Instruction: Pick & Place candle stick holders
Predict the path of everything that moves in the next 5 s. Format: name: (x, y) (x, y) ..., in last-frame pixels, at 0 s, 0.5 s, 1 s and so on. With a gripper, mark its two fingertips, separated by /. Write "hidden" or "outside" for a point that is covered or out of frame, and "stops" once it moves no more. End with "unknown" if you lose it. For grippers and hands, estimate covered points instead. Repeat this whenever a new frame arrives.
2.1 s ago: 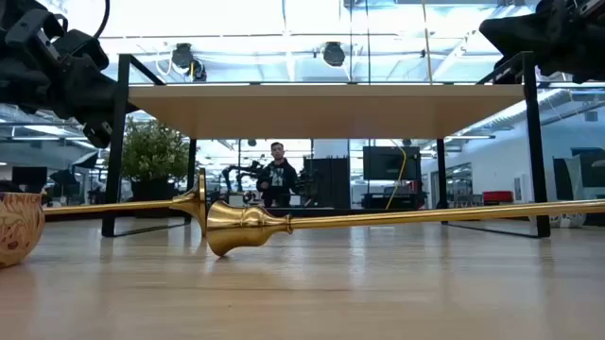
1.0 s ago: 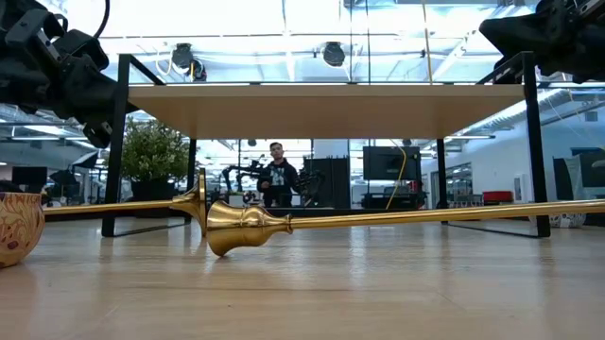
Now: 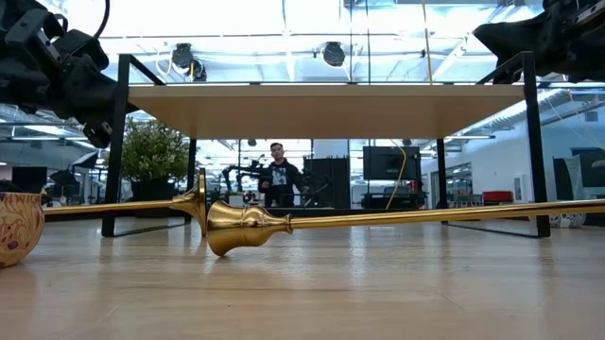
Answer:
robot's left gripper: (150, 105)/(148, 101) (150, 105)/(148, 102) (161, 76)/(159, 72) outside outside outside outside outside outside outside outside
robot's right gripper: (475, 43)/(474, 44) (480, 19)/(480, 20) (463, 53)/(463, 53) (470, 77)/(470, 78) (472, 80)/(472, 80) (484, 25)/(484, 25) outside outside outside (437, 18)/(456, 36) (425, 69)/(446, 82)

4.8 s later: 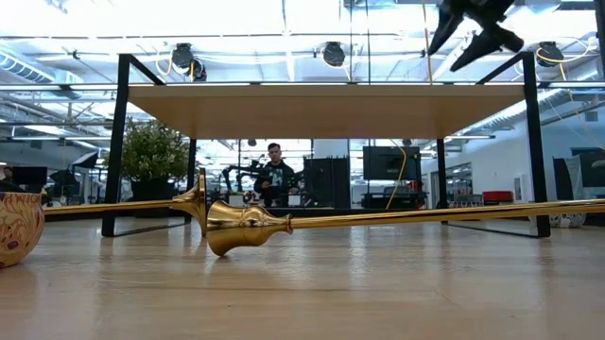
robot's right gripper: (427, 58)/(449, 74) (445, 109)/(472, 113) (443, 145)/(473, 145) (449, 155)/(479, 154) (441, 172)/(468, 174) (392, 173)/(419, 190) (377, 123)/(396, 146) (361, 67)/(368, 96) (380, 115)/(400, 138) (447, 136)/(477, 139) (445, 155)/(474, 155)

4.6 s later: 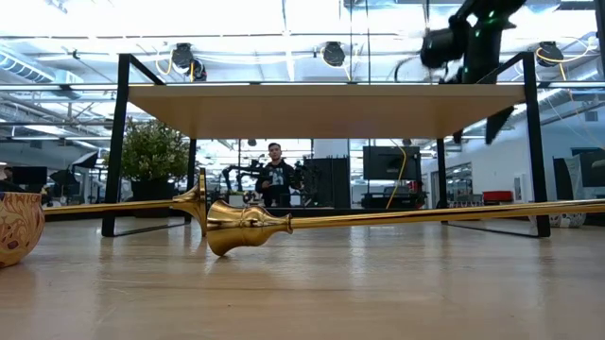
robot's right gripper: (457, 148)/(487, 148) (448, 162)/(477, 160) (447, 179)/(480, 174) (457, 195)/(491, 189) (455, 202)/(491, 198) (448, 205)/(484, 203) (449, 215)/(485, 213) (451, 216)/(486, 212) (443, 214)/(478, 211) stops

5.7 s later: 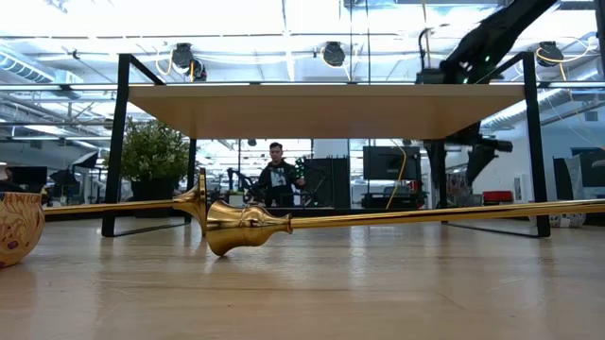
round dark patterned candle holder: (457, 188) hidden (413, 82) (389, 27) hidden hidden hidden (376, 0) (378, 1) (380, 6) (379, 8)
robot's left gripper: outside outside outside outside outside outside outside outside outside outside (355, 8)/outside
robot's right gripper: (433, 180)/(462, 184) (423, 124)/(447, 139) (399, 66)/(416, 95) outside/(385, 30) outside/(383, 2) outside outside outside/(380, 7) outside/(385, 17) outside/(384, 24) outside/(383, 25)

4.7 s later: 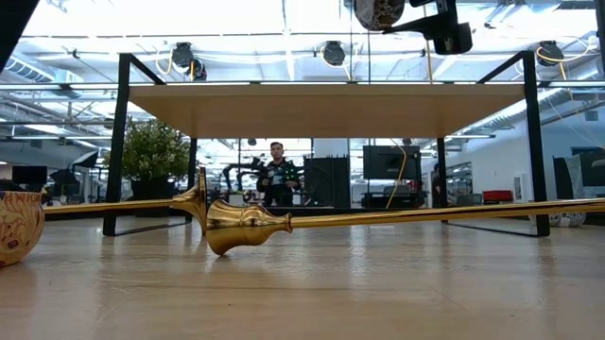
round dark patterned candle holder: (379, 8) (379, 8) (379, 9) (379, 10) (380, 10) (380, 10) (372, 15) (362, 21) (336, 9) hidden hidden
robot's left gripper: outside (361, 16)/outside (370, 20)/outside (369, 25)/(403, 2) (371, 25)/(397, 7) (371, 24)/(397, 6) (367, 28)/(393, 9) (355, 39)/(382, 18) (327, 21)/(358, 5) outside outside
robot's right gripper: outside/(384, 25) outside/(383, 27) outside/(384, 28) outside/(384, 28) outside/(384, 29) outside/(384, 30) outside/(384, 30) outside/(385, 28) outside outside outside

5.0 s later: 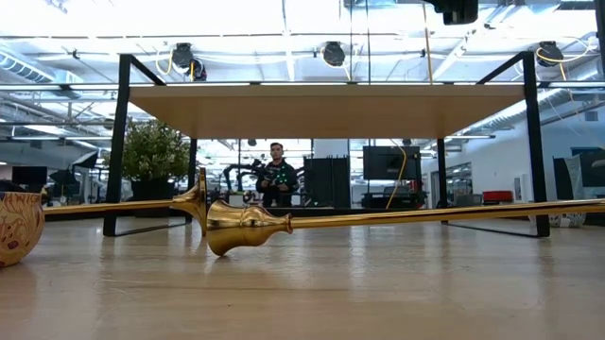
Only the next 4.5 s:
round dark patterned candle holder: hidden (218, 23) (210, 43) (213, 56) (222, 58) (223, 66) (230, 72) (236, 74) (233, 75) (231, 76)
robot's left gripper: outside (216, 15)/outside (190, 73)/(231, 59) (204, 76)/(244, 65) (216, 80)/(257, 66) (214, 87)/(259, 75) (225, 78)/(265, 65) (232, 84)/(267, 79) (224, 83)/(269, 77) (224, 52)/(264, 42)

